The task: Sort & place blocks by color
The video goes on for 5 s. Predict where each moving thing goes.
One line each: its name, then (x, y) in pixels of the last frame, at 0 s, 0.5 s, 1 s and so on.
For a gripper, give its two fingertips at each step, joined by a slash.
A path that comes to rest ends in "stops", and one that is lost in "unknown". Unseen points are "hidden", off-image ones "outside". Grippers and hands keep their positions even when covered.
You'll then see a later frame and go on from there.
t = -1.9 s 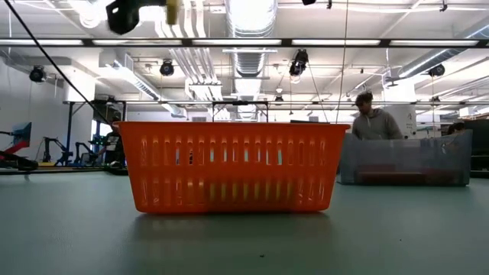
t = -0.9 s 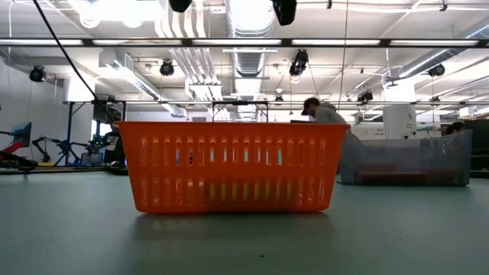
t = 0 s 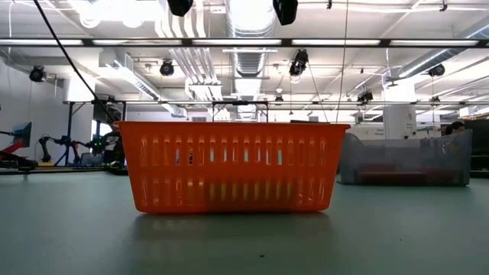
yellow rectangular block: hidden hidden (276, 1) (296, 15) (276, 35) (256, 61) (246, 101) (236, 155) (239, 175) (241, 190) (241, 190)
robot's left gripper: outside outside outside outside outside outside outside outside outside outside (119, 6)/(119, 5)
robot's right gripper: outside outside outside/(272, 7) outside/(287, 11) (280, 28)/(282, 41) (245, 36)/(246, 55) (247, 84)/(246, 101) (243, 82)/(242, 110) (227, 63)/(227, 76) (219, 36)/(219, 44) (278, 53)/(278, 54)

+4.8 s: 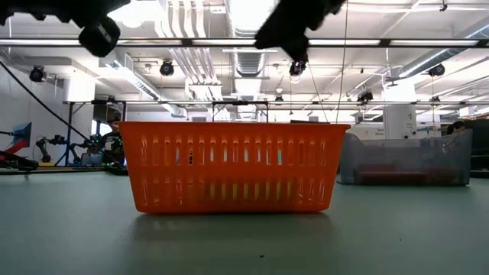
robot's left gripper: outside (113, 39)/(112, 38) (107, 41)/(106, 41) (107, 45)/(106, 44) (107, 47)/(106, 47) stops
robot's right gripper: (252, 39)/(252, 43) (303, 39)/(303, 40) (346, 31)/(346, 32) (377, 22)/(376, 23) (376, 49)/(376, 50) (375, 69)/(375, 70) (376, 88)/(376, 88) stops

